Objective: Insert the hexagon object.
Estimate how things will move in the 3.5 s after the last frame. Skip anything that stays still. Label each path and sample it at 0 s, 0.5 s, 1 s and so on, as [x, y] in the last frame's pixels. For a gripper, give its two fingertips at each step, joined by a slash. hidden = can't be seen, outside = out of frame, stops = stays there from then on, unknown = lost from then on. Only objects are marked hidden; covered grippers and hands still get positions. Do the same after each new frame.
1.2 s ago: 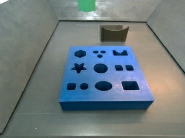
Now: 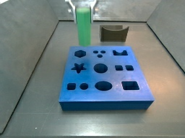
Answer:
green hexagonal peg: [84, 27] [82, 32] [80, 38] [80, 40] [80, 40] [80, 43] [80, 48] [79, 52]
robot gripper: [76, 23]/[92, 23] [74, 29]/[90, 29] [72, 35]/[87, 35] [72, 37]/[87, 37] [72, 37]/[87, 37] [72, 40]/[87, 40] [72, 46]/[86, 45] [72, 51]/[86, 50]

